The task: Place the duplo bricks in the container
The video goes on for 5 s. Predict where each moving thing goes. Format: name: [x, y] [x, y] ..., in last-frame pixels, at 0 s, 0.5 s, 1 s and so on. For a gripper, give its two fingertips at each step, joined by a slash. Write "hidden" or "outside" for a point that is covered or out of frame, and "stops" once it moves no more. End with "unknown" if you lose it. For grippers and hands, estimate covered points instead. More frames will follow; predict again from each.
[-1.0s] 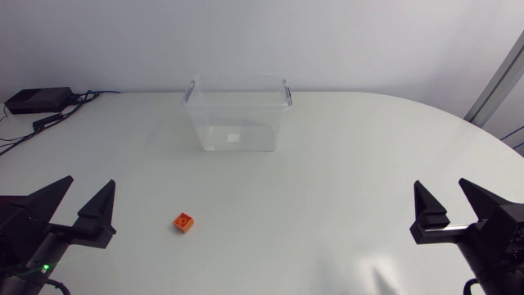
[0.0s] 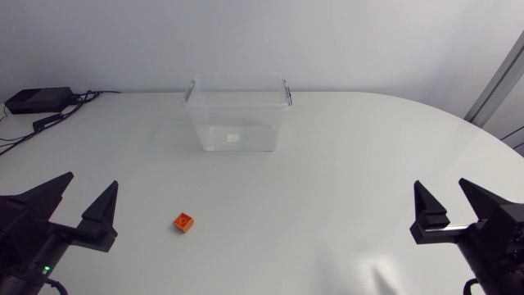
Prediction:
orange duplo brick: [183, 223] [183, 223] [183, 223] [183, 223] [183, 223] [185, 159] [201, 115] [237, 125] [252, 130] stops
robot's left gripper: [77, 176]/[124, 187] [118, 161]/[155, 177] [160, 211]/[188, 231] [168, 224]/[192, 244] [175, 223]/[187, 232] [176, 180]/[186, 187] [192, 101]/[202, 105] [170, 90]/[200, 99] [92, 89]/[138, 102] [70, 146]/[120, 159] [67, 172]/[114, 179]

